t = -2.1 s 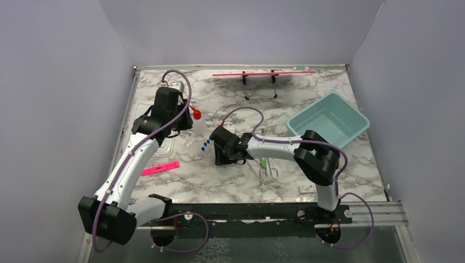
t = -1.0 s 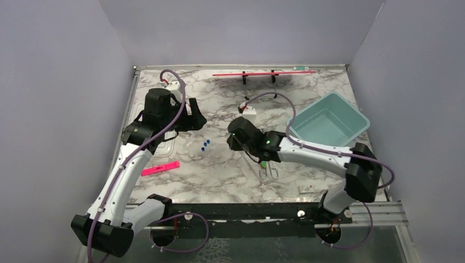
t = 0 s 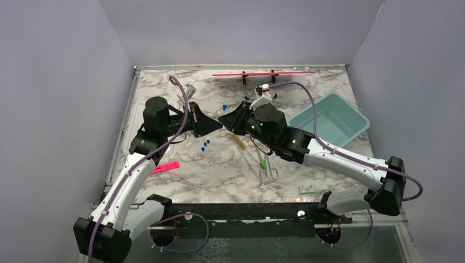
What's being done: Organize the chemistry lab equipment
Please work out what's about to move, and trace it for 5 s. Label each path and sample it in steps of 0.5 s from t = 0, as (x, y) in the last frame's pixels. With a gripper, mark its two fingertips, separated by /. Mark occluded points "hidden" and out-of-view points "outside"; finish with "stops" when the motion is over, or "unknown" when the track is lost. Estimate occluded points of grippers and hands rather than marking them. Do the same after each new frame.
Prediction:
blue-capped test tube: (222, 116) (221, 118) (221, 117) (220, 121) (221, 132) (209, 149) stops
robot's left gripper: (222, 124)/(222, 124) (220, 123)/(220, 123) (220, 125)/(220, 125) (214, 123)/(220, 127) (160, 112)/(178, 108) (160, 116)/(177, 110) stops
robot's right gripper: (219, 118)/(222, 119) (222, 107)/(227, 108) (222, 110)/(225, 111) (221, 110)/(222, 110) (221, 132)/(222, 131) (209, 148)/(209, 147) (206, 151)/(207, 150) (205, 148)/(205, 147) (205, 150)/(206, 149) (205, 152)/(208, 148) (207, 147)/(213, 140)

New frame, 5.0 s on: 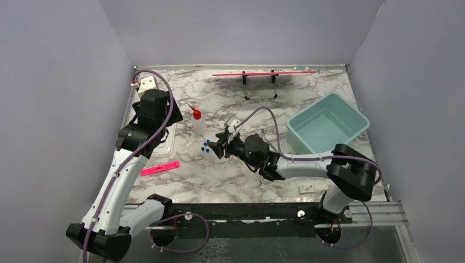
wash bottle with red nozzle: (198, 121) (198, 121) (198, 121) (198, 121) (205, 116) (238, 90) (271, 64) hidden hidden hidden hidden
robot's left gripper: (157, 116)/(176, 110) (177, 112)/(195, 108) (181, 107)/(199, 102) (152, 102)/(171, 91) (145, 99)/(166, 89) (143, 99)/(165, 89) (144, 91)/(169, 83) (154, 92)/(179, 87) (160, 94)/(183, 89) stops
robot's right gripper: (208, 143)/(215, 135) (240, 142)/(250, 140) (230, 139)/(241, 135) (198, 125)/(213, 118) (192, 124)/(202, 118) (196, 110)/(208, 104) (255, 63)/(271, 62) (335, 82)/(349, 90) (323, 107)/(334, 114) (317, 109)/(328, 116) (312, 105)/(323, 110)

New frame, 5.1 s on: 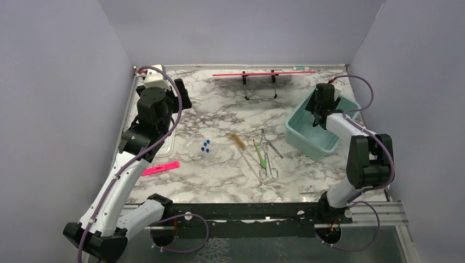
tan test tube brush: (244, 147) (244, 147) (244, 147) (244, 147) (244, 147) (244, 147) (244, 147) (244, 135) (253, 113) (294, 87) (321, 104)
robot's right gripper: (313, 105)/(324, 110) (312, 106)/(323, 111) (314, 101)/(327, 107) (320, 90)/(335, 98) (289, 97)/(303, 99) (252, 150)/(257, 148) (246, 154)/(251, 151) (245, 145)/(245, 145) (252, 120)/(252, 120) (287, 88)/(287, 88) (329, 104)/(329, 104)

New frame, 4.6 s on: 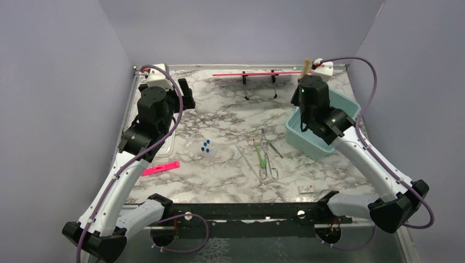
tan test tube brush: (303, 81) (326, 110) (322, 127) (322, 127) (322, 127) (322, 127) (322, 127) (322, 127) (322, 127) hidden hidden
clear glass pipette: (249, 163) (249, 163) (249, 163) (249, 163) (249, 163) (249, 163) (249, 163) (247, 164) (248, 153) (271, 118) (296, 94)
robot's right gripper: (300, 88)/(300, 88) (329, 111)/(329, 111) (321, 132)/(322, 132) (325, 118)/(331, 122) (321, 100)/(329, 104) (260, 124)/(268, 123) (242, 159)/(249, 156) (244, 160)/(244, 160) (243, 144)/(243, 144) (260, 104)/(260, 104) (304, 82)/(304, 82)

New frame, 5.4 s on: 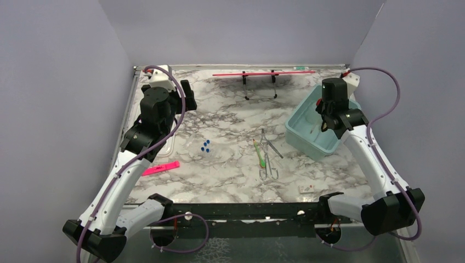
clear glass pipette: (322, 113) (320, 128) (320, 130) (320, 131) (320, 131) (320, 131) (320, 131) (320, 131) hidden (320, 131) hidden
green plastic lab spoon: (259, 154) (259, 154) (259, 154) (259, 154) (259, 154) (259, 154) (259, 154) (260, 141) hidden hidden hidden
robot's right gripper: (327, 105)/(327, 105) (325, 124)/(325, 124) (324, 121)/(330, 124) (322, 97)/(328, 100) (268, 112)/(274, 111) (256, 147)/(264, 146) (257, 153)/(259, 153) (256, 145)/(257, 145) (288, 109)/(288, 109) (330, 111)/(330, 111) (323, 133)/(324, 134)

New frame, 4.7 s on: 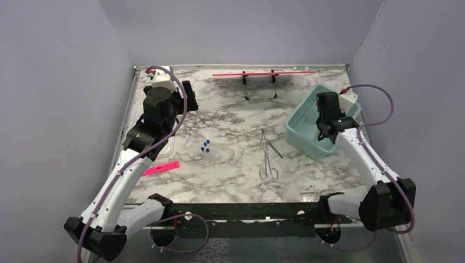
robot's right gripper: (328, 122)/(328, 122) (322, 132)/(325, 134) (319, 117)/(324, 120) (279, 120)/(286, 119) (264, 143)/(272, 140) (271, 156)/(274, 155) (272, 155)/(272, 155) (279, 119)/(279, 119) (308, 107)/(308, 107) (330, 121)/(330, 121) (325, 129)/(329, 132)

